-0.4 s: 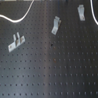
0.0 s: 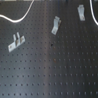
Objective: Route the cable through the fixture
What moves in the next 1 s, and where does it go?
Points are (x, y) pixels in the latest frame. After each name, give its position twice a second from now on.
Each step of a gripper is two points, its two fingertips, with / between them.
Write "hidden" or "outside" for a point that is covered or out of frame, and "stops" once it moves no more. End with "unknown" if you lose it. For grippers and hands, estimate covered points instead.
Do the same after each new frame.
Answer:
white cable: (91, 5) (87, 4) (77, 2)
robot gripper: outside (83, 3)/(84, 1) (80, 6)/(81, 4)

